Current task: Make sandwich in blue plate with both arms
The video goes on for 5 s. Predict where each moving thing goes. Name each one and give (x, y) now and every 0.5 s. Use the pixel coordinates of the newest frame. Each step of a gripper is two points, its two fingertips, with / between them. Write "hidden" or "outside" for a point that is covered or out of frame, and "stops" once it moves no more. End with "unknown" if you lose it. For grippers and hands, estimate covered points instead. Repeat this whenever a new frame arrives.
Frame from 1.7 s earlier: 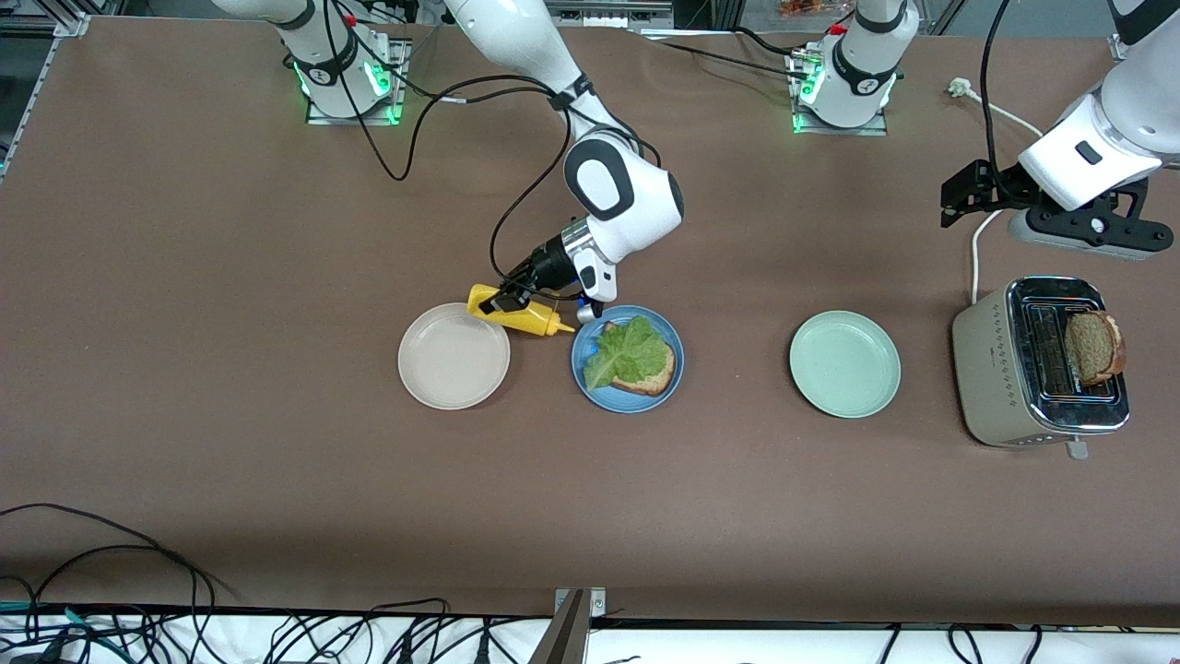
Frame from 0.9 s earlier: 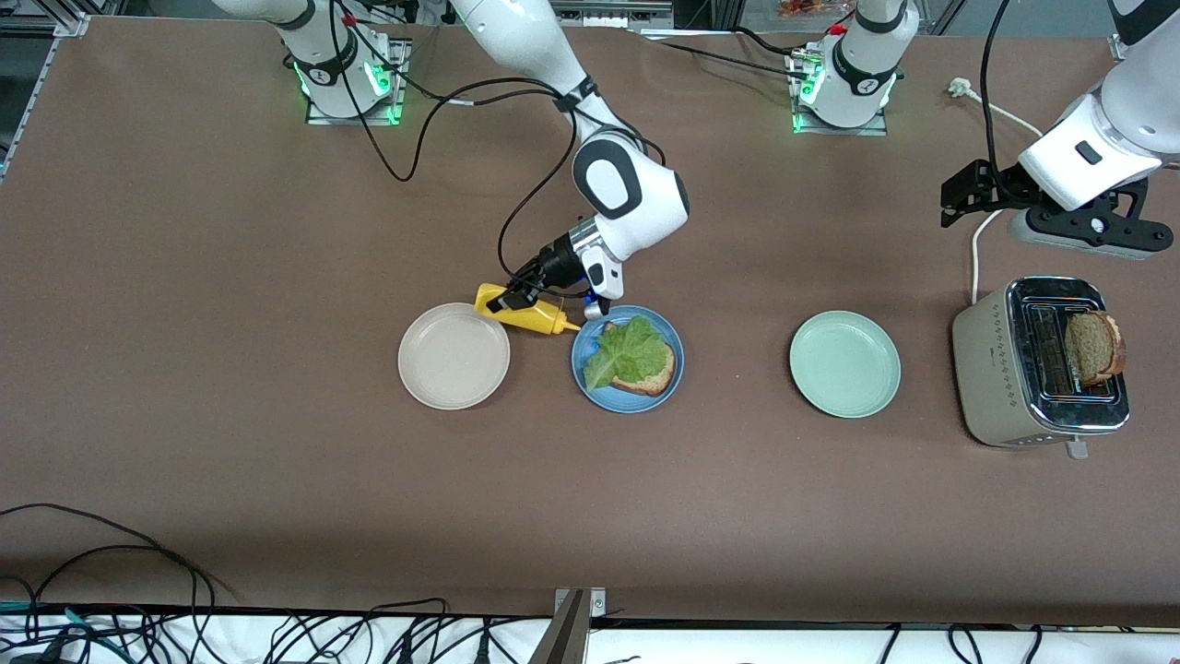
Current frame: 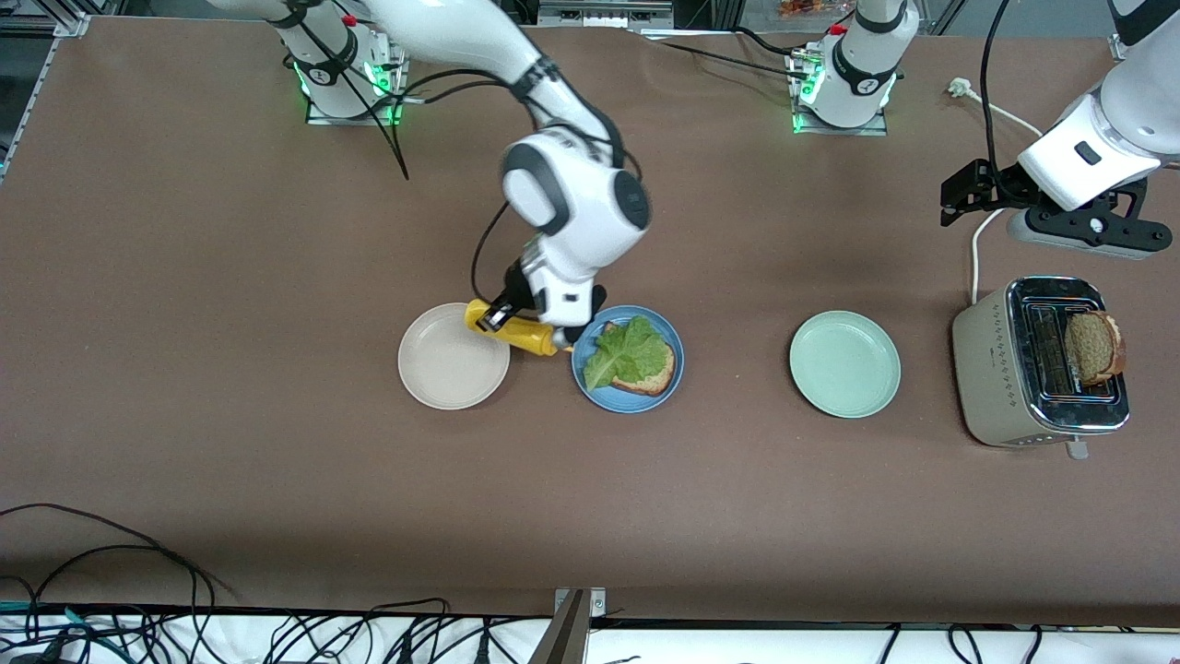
yellow mustard bottle: (516, 330) (445, 347) (373, 363) (317, 377) (318, 379) (330, 387) (341, 385) (352, 382) stops
robot's right gripper: (480, 327)/(486, 320) (445, 347)/(455, 338) (376, 366)/(383, 354) (316, 371)/(319, 358) (336, 381)/(336, 368) (348, 393)/(348, 381) (368, 399)/(368, 388) (363, 412)/(363, 378) (304, 426)/(310, 376) (210, 420)/(231, 372) (174, 371)/(213, 335)

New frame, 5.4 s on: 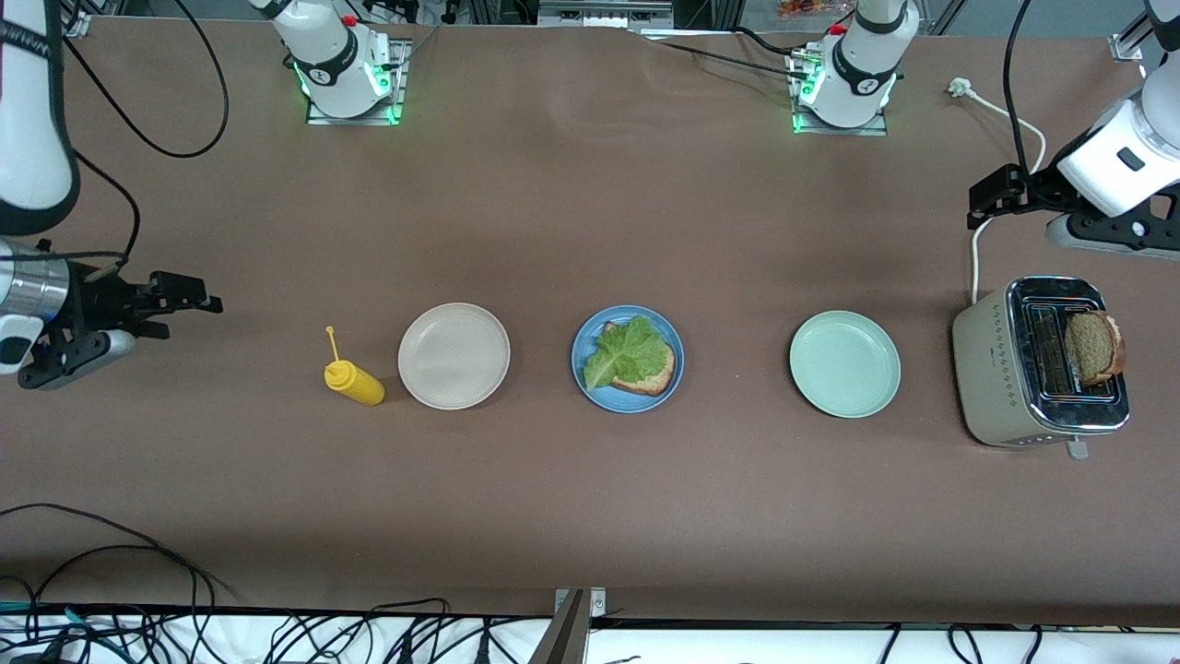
robot's left gripper: (972, 222)/(1046, 231) (974, 221)/(1047, 230) (974, 221)/(1047, 230) (974, 221)/(1047, 230) (974, 221)/(1047, 230) (974, 221)/(1047, 230) (974, 221)/(1047, 230) (974, 221)/(1047, 230) (974, 221)/(1047, 230) (1013, 231)/(1088, 239) (1079, 265)/(1150, 277)
robot's right gripper: (168, 330)/(217, 306) (174, 283)/(231, 271) (123, 243)/(190, 235) (116, 237)/(183, 230) (100, 232)/(169, 227) (83, 219)/(156, 215) (77, 216)/(150, 212) (72, 216)/(146, 213) stops

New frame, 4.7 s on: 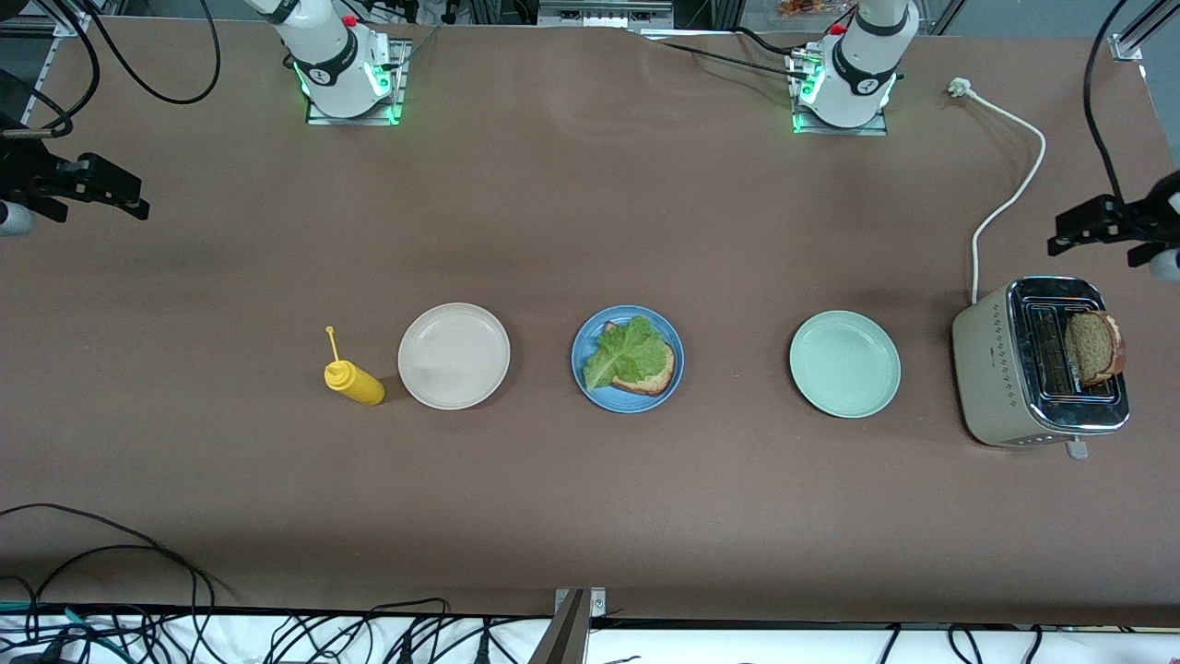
brown bread slice: (1082, 347) (1082, 347) (1082, 347) (1082, 347) (1082, 347) (1083, 346) (1084, 345) (1088, 343) (1094, 340) (1100, 319) (966, 316)
robot's left gripper: (1051, 247)/(1126, 257) (1098, 288)/(1171, 298) (1108, 328)/(1175, 338) (1102, 334)/(1168, 344) (1107, 341)/(1173, 350) (1102, 343)/(1166, 352) (1091, 341)/(1135, 347) (1099, 341)/(1108, 342) (1111, 334)/(1117, 335) (1130, 303)/(1137, 305) (1012, 300)/(1018, 303)

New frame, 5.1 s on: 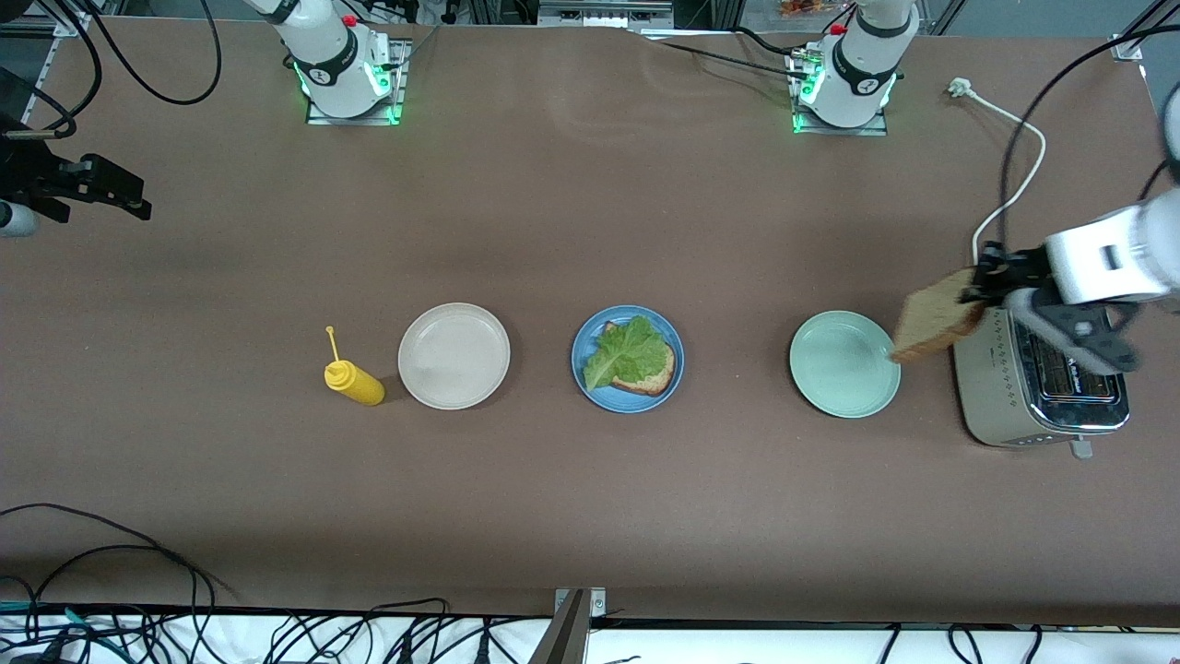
brown bread slice: (938, 315) (745, 322) (673, 332) (619, 340) (625, 343) stops
robot's left gripper: (972, 298)/(978, 302) (770, 312)/(773, 315) (651, 341)/(654, 343) (638, 333)/(641, 335) (650, 337)/(654, 340) (661, 345)/(682, 365) (697, 346)/(733, 375) (772, 332)/(823, 358) (896, 317)/(965, 338) (965, 232)/(1041, 246) (963, 194)/(1038, 206)
robot's right gripper: (69, 215)/(145, 213) (69, 216)/(145, 213) (65, 215)/(141, 213) (64, 214)/(141, 212) (59, 211)/(136, 210) (58, 210)/(135, 209) (56, 210)/(134, 209) (55, 210)/(133, 209) stops

